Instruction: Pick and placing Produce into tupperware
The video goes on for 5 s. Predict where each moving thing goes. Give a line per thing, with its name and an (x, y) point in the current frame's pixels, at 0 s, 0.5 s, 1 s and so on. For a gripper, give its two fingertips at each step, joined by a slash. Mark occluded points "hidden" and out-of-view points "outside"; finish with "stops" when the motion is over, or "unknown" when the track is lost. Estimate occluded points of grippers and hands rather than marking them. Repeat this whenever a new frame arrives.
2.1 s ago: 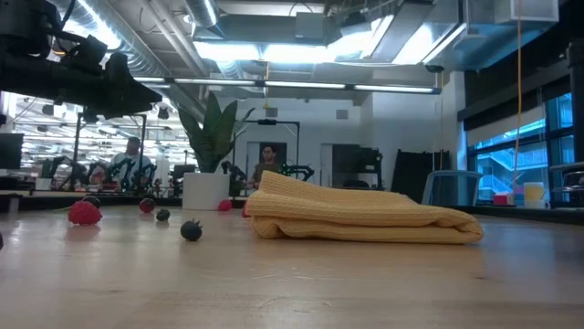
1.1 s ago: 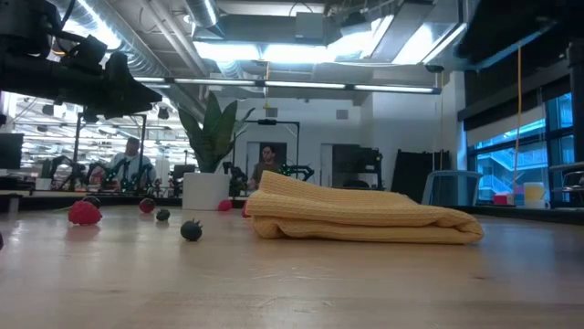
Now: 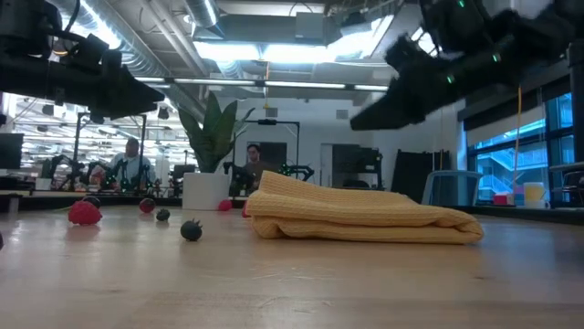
robot's left gripper: (158, 107)/(165, 100) (167, 89)/(161, 81) (192, 87)/(189, 80) (219, 108)/(217, 102) (219, 111)/(218, 105) (225, 103)/(215, 98) (223, 105)/(218, 92) (234, 7)/outside (186, 29)/outside (145, 138)/(90, 108) (109, 187)/(41, 169)
robot's right gripper: (352, 126)/(353, 130) (392, 144)/(389, 154) (388, 139)/(386, 150) (389, 143)/(386, 152) (390, 145)/(387, 154) (393, 153)/(389, 162) (393, 153)/(389, 162) (393, 153)/(389, 162) (393, 155)/(390, 163) (402, 176)/(399, 182) (407, 185)/(403, 191)

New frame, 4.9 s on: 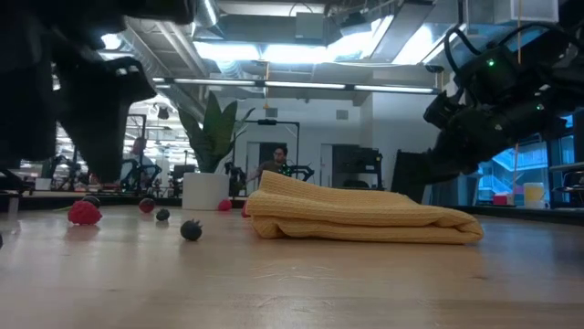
dark blueberry: (0, 240) (0, 240) (0, 240) (1, 239) (13, 237) (19, 236) hidden hidden hidden hidden hidden
robot's left gripper: (115, 182)/(50, 165) (41, 251)/outside (25, 267)/outside (11, 271)/outside outside outside (181, 141)/(158, 126) (408, 54)/(407, 45) (536, 30)/(543, 25) outside outside

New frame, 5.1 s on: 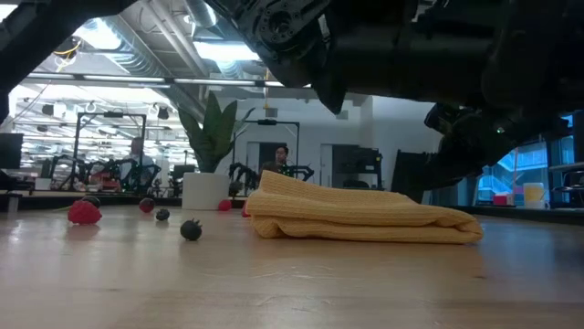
folded yellow towel: (360, 213) (360, 213) (360, 213) (360, 213) (351, 214) (342, 214) stops
robot's left gripper: outside outside outside (470, 133)/(474, 131) (306, 199)/(301, 198) (249, 187)/(240, 184) (182, 198)/(167, 200) (187, 209)/(173, 213) (216, 203)/(210, 208) (206, 208)/(196, 211) (196, 237)/(183, 243)
robot's right gripper: (410, 190)/(406, 195) (410, 190)/(406, 195) (411, 190)/(406, 196) (420, 204)/(415, 208) (421, 206)/(417, 210) stops

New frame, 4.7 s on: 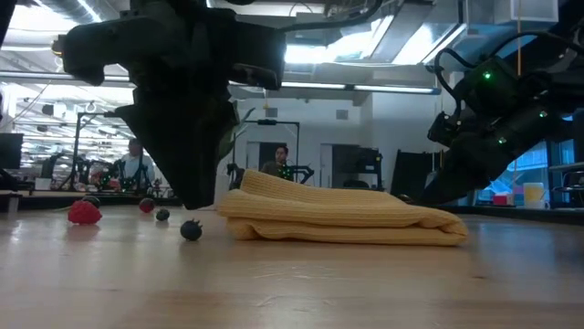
robot's left gripper: (208, 208)/(197, 211) (198, 238)/(185, 244) (202, 238)/(195, 242) (192, 228)/(188, 230) (316, 123)/(315, 121) (479, 35)/(482, 30) outside outside outside outside (361, 131)/(358, 128)

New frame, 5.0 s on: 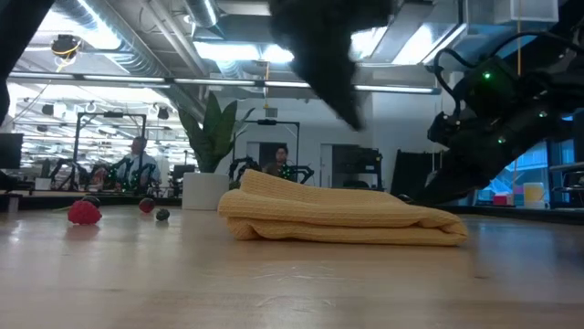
robot's left gripper: (361, 131)/(358, 128) (217, 138)/(215, 134) (159, 193)/(161, 195) (168, 209)/(173, 211) (165, 221)/(169, 223) (165, 222)/(167, 223) (186, 207)/(187, 206) (318, 85)/(316, 76) (432, 2)/outside outside outside

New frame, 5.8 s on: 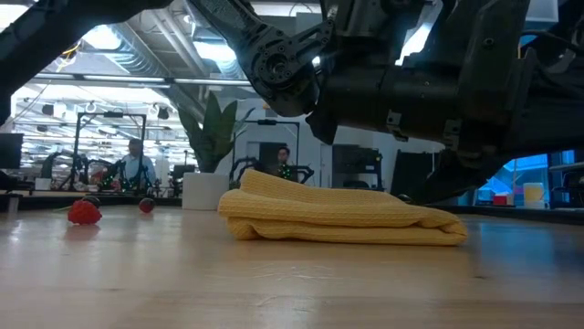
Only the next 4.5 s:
robot's left gripper: outside outside outside outside outside (316, 98)/(319, 89) (277, 108)/(280, 102) (257, 161)/(259, 160) (250, 176)/(253, 174) (249, 176)/(256, 174)

